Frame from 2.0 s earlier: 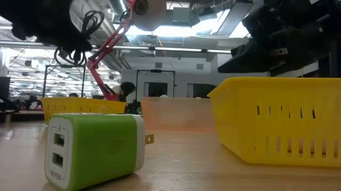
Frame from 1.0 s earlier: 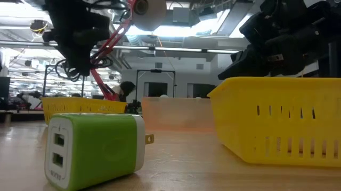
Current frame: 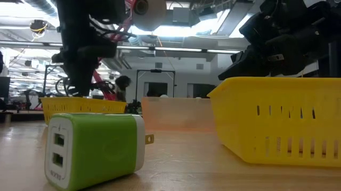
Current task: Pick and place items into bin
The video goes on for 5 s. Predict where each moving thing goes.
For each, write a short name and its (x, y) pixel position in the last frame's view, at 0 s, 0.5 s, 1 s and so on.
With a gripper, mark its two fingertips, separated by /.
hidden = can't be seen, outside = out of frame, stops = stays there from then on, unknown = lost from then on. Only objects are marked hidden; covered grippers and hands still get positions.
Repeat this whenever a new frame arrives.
coiled black cable: (84, 88) (88, 101) (92, 112) stops
robot's left gripper: (85, 95)/(86, 95) (91, 100)/(93, 101) (91, 100)/(94, 101) (88, 92)/(91, 92) (97, 51)/(97, 51) (90, 2)/(90, 2) outside outside outside outside outside
robot's right gripper: (219, 79)/(219, 79) (219, 79)/(219, 79) (219, 79)/(219, 79) (219, 79)/(219, 79) (217, 75)/(217, 75) (214, 68)/(214, 68) (222, 63)/(222, 63) (237, 54)/(237, 54) (234, 29)/(234, 29) (209, 20)/(209, 20) (188, 8)/(188, 8)

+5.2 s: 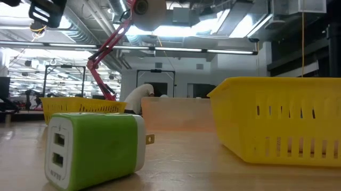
green and white USB charger: (95, 150) (95, 150) (95, 150) (97, 150) (105, 148) (108, 147) (104, 148) (119, 113) (140, 30) (138, 24) (157, 0)
robot's right gripper: outside outside (69, 24)/(68, 42) (97, 135)/(87, 119) (105, 154)/(95, 135) (113, 175)/(102, 151) (98, 179)/(95, 160) (112, 147)/(109, 138) (140, 67)/(130, 71) (137, 43)/(132, 49) (149, 5)/(146, 17)

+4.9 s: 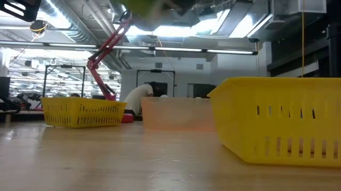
green and white USB charger: (145, 0) (205, 2) (255, 15) (265, 20) (272, 31) (279, 43) (284, 82) (288, 114) (286, 127) (282, 138) (282, 138)
robot's left gripper: outside outside outside outside (76, 1)/(76, 1) (75, 2)/(75, 2) (72, 1)/(71, 1) stops
robot's right gripper: (133, 3)/(131, 16) (197, 4)/(189, 17) (248, 15)/(238, 26) (262, 25)/(253, 36) (262, 37)/(255, 48) (277, 53)/(267, 62) (280, 101)/(267, 105) (284, 117)/(270, 118) (287, 106)/(266, 109) (275, 95)/(271, 96) (246, 37)/(246, 37)

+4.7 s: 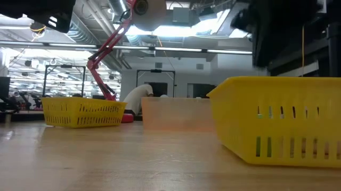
robot's left gripper: (73, 1)/(72, 1) (75, 1)/(74, 1) (100, 2)/(99, 2) outside (87, 12)/(87, 12) (89, 31)/(89, 31) (93, 41)/(93, 41) stops
robot's right gripper: (262, 78)/(261, 78) (248, 38)/(248, 38) (243, 28)/(243, 28) (234, 26)/(234, 26) (243, 23)/(243, 23) (246, 29)/(246, 29) (258, 27)/(258, 27) (268, 40)/(268, 40) (268, 47)/(268, 47) (269, 51)/(268, 51) (280, 55)/(280, 55)

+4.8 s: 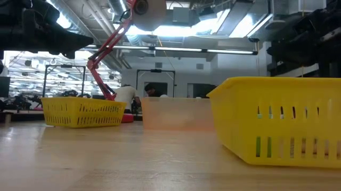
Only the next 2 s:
robot's right gripper: (269, 51)/(269, 51) (296, 33)/(296, 33) stops

